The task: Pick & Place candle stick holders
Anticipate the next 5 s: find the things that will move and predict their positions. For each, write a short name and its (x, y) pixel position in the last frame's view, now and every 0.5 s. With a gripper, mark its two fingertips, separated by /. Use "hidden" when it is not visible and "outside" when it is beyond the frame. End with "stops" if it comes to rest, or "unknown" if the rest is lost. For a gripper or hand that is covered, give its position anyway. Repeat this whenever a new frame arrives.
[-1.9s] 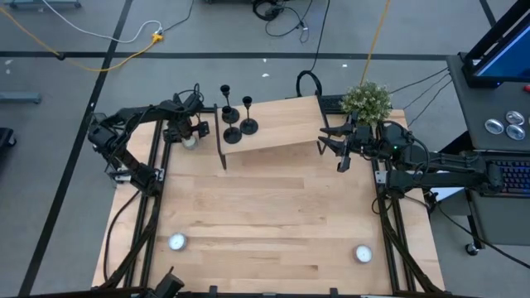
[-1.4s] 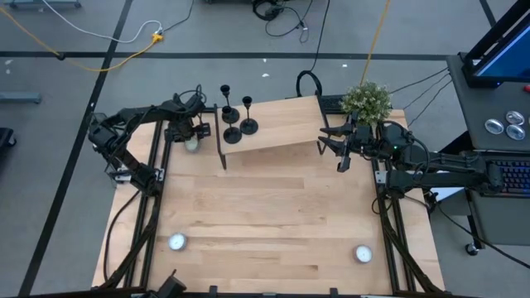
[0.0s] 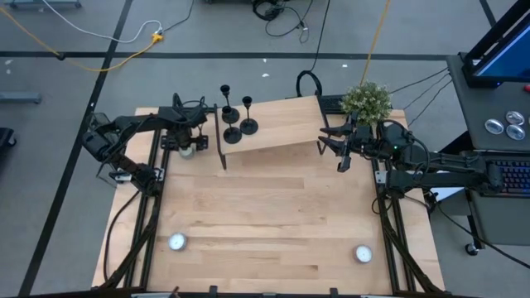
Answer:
robot's left gripper: (178, 155)/(195, 155) (180, 156)/(195, 158) (180, 157)/(195, 159) (178, 158)/(196, 160) (178, 159)/(195, 162) (181, 158)/(196, 160) (180, 158)/(195, 160) (180, 158)/(194, 160) (179, 156)/(195, 159) (177, 152)/(193, 154) (173, 142)/(189, 142)

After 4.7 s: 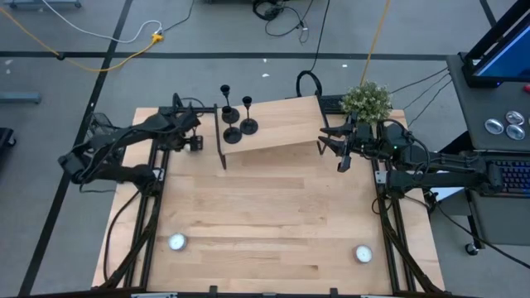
white candle in silver tin: (190, 147) (191, 147) (192, 146) (191, 146) (191, 146) (190, 147) (187, 155) (191, 171) (205, 180) (229, 188) (255, 195)
robot's left gripper: (174, 148)/(191, 149) (175, 143)/(189, 142) (179, 146)/(188, 145) (182, 146)/(184, 146) (184, 144)/(184, 144) (183, 148)/(183, 148) (179, 154)/(179, 154) (183, 170)/(183, 170) (197, 178)/(197, 178) (226, 187)/(226, 187) (245, 191)/(245, 191)
robot's right gripper: (318, 136)/(319, 130) (318, 136)/(319, 130) (318, 136)/(319, 130) (318, 136)/(319, 130) (318, 136)/(319, 130) (318, 136)/(319, 130) (318, 136)/(319, 130) (321, 132)/(322, 126) (314, 151)/(312, 145) (297, 178)/(294, 172) (290, 195)/(288, 189)

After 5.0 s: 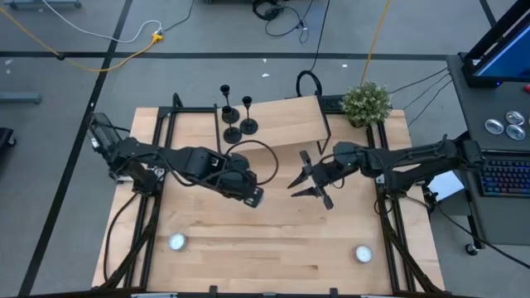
white candle in silver tin: (255, 195) (256, 193) (253, 191) (255, 190) (260, 192) (265, 194) (265, 195) (266, 196) (266, 192) stops
robot's left gripper: (245, 191)/(245, 191) (249, 188)/(249, 188) (244, 185)/(244, 185) (246, 183)/(246, 183) (252, 184)/(252, 184) (259, 184)/(259, 184) (261, 186)/(261, 186) (261, 187)/(261, 187) (262, 183)/(262, 183) stops
robot's right gripper: (290, 195)/(288, 189) (282, 195)/(278, 177) (262, 200)/(261, 177) (259, 201)/(258, 178) (261, 207)/(257, 184) (263, 208)/(259, 186) (265, 213)/(259, 191) (265, 212)/(259, 190) (262, 205)/(257, 182) stops

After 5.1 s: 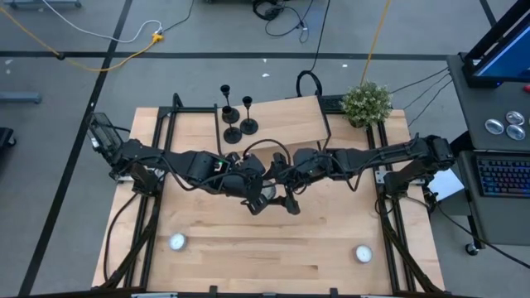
white candle in silver tin: (267, 190) (267, 190) (267, 190) (267, 186) (270, 165) (281, 136) (290, 123) (300, 109) (300, 106) stops
robot's left gripper: (261, 182)/(261, 182) (262, 181)/(262, 181) (263, 180)/(263, 180) (260, 177)/(263, 181) (248, 166)/(252, 174) (227, 168)/(233, 174) (219, 180)/(225, 185) (220, 177)/(227, 182) (222, 178)/(229, 182) (226, 177)/(233, 181) (227, 177)/(234, 182)
robot's right gripper: (263, 203)/(259, 183) (263, 203)/(259, 185) (263, 202)/(259, 184) (262, 199)/(259, 181) (262, 181)/(263, 164) (280, 133)/(286, 118) (288, 103)/(299, 94) (290, 107)/(303, 101) (291, 105)/(305, 101) (288, 105)/(302, 99) (288, 104)/(301, 99)

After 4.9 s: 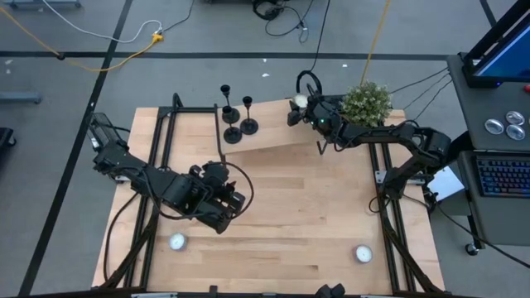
robot's left gripper: (227, 177)/(234, 182) (227, 178)/(234, 182) (227, 180)/(233, 185) (216, 199)/(222, 204) (186, 234)/(192, 240) (167, 248)/(175, 252) (174, 248)/(181, 252) (178, 242)/(184, 246) (182, 244)/(184, 246) (186, 246)/(186, 246) (199, 255)/(199, 255)
robot's right gripper: (290, 102)/(303, 98) (285, 108)/(299, 102) (279, 112)/(292, 102) (295, 150)/(294, 131) (311, 184)/(303, 167) (317, 184)/(308, 171) stops

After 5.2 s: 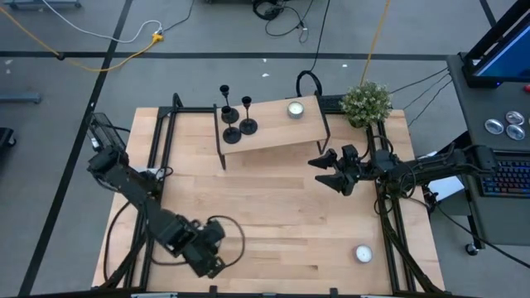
white candle in silver tin: hidden hidden (254, 207) (268, 197) (269, 196) (273, 195) (277, 195) hidden hidden hidden hidden
robot's left gripper: (215, 253)/(215, 253) (239, 227)/(239, 227) (256, 215)/(256, 215) (270, 207)/(270, 207) (271, 205)/(271, 205) (277, 206)/(277, 206) stops
robot's right gripper: (315, 177)/(308, 164) (298, 182)/(298, 166) (292, 194)/(291, 171) (281, 204)/(279, 180) (272, 210)/(268, 185) (270, 210)/(266, 186) stops

